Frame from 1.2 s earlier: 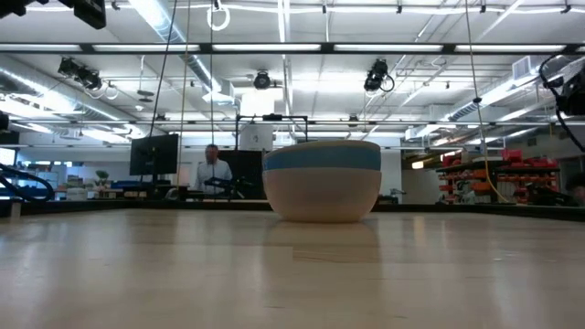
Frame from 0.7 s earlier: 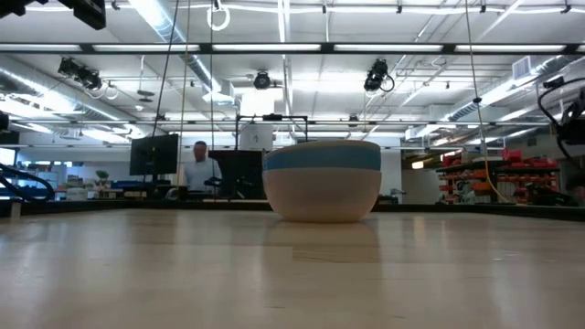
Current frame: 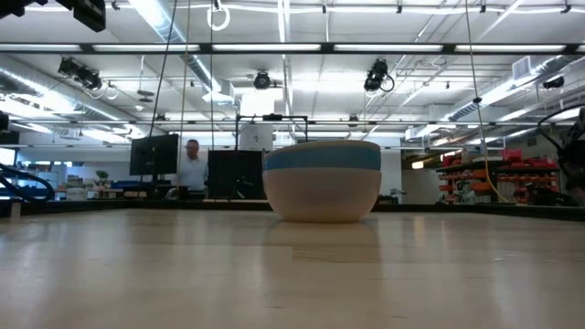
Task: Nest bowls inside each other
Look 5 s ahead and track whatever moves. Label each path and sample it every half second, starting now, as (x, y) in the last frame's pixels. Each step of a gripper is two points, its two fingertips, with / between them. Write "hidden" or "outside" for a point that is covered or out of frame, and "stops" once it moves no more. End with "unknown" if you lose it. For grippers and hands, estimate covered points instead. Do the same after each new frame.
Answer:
robot's left gripper: outside outside outside outside outside (119, 4)/outside (120, 3)/outside (126, 62)/(108, 52) (136, 70)/(120, 62) (137, 63)/(120, 53) (137, 59)/(121, 50)
robot's right gripper: outside outside outside outside outside outside outside (525, 9)/(508, 19) (499, 44)/(485, 51) (493, 49)/(480, 55) (493, 49)/(480, 55)

